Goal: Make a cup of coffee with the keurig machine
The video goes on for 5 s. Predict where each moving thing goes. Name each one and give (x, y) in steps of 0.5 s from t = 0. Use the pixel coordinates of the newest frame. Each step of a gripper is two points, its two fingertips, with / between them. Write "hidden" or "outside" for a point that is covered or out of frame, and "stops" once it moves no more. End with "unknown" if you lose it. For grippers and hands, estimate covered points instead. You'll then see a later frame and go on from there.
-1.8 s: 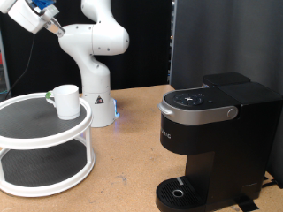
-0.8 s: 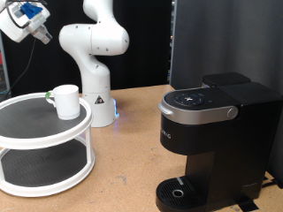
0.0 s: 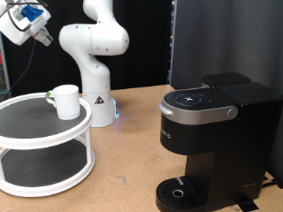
white mug with green tape on handle: (66, 102) (66, 102) (66, 102) (66, 102) (66, 102) (66, 102) (66, 102) (66, 102) (66, 102) (66, 102) (68, 95)
gripper: (49, 42)/(49, 42) (51, 46)/(51, 46) (49, 57)/(49, 57) (49, 69)/(50, 68) (45, 78)/(53, 71) (44, 84)/(57, 75) (43, 90)/(57, 81) (41, 95)/(55, 87) (45, 99)/(59, 90) (49, 100)/(62, 90) (52, 99)/(61, 92)

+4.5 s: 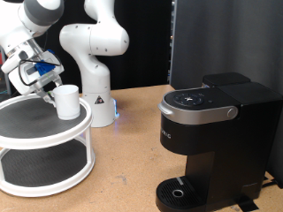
white mug with green tape on handle: (66, 102) (68, 95) (70, 87) (72, 80) (77, 76) (88, 80) (105, 90) (115, 100) (118, 106) (119, 117) (123, 131)
gripper: (49, 100)/(62, 90) (52, 99)/(61, 92) (55, 96)/(57, 96) (57, 92)/(58, 91) (59, 73)/(60, 72) (63, 73)/(64, 72) (79, 78)/(80, 77) (95, 88)/(97, 87) (103, 97)/(104, 96) (104, 101)/(105, 100) (106, 115)/(107, 113)

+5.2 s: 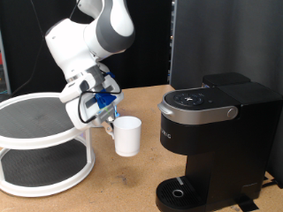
white mug with green tape on handle: (126, 136) (129, 149) (135, 157) (145, 160) (155, 166) (165, 169) (170, 169) (175, 172) (177, 180) stops
gripper: (108, 120)/(109, 119) (114, 132)/(115, 131) (117, 144)/(118, 143) (124, 150)/(125, 149) (134, 153)/(135, 151) (144, 159)/(145, 157) (154, 161)/(155, 159) (159, 159)/(160, 158) (161, 165)/(162, 163) (161, 166)/(163, 162) (159, 169)/(167, 155)

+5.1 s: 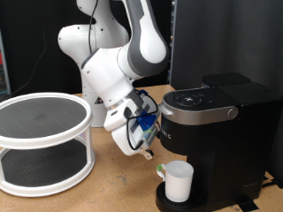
gripper: (159, 168)/(167, 151) (147, 151)/(156, 134) (137, 143)/(146, 127) (138, 122)/(145, 105) (136, 95)/(143, 80) (134, 82)/(142, 66) (148, 71)/(157, 56) (165, 67)/(170, 56) (172, 63)/(167, 57) (188, 58)/(174, 51) (194, 64)/(178, 56)

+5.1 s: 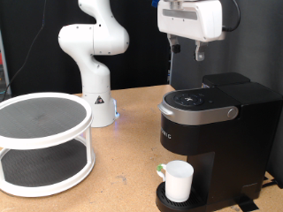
gripper: (194, 63)/(176, 56) (198, 59)/(179, 52) (203, 61)/(182, 54) (205, 63)/(185, 56) (201, 75)/(181, 65) (196, 85)/(184, 80) (186, 93)/(185, 93) (186, 96)/(186, 96) (187, 97)/(187, 97) (191, 98)/(191, 98) (190, 99)/(190, 99)

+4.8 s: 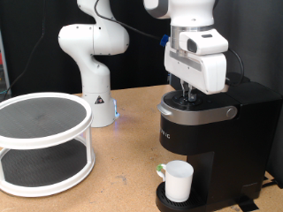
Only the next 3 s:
gripper: (190, 99)/(190, 99) (189, 99)/(189, 99) (185, 98)/(185, 98) (185, 98)/(185, 98) (184, 98)/(184, 98) (185, 100)/(185, 100) (188, 100)/(187, 100)

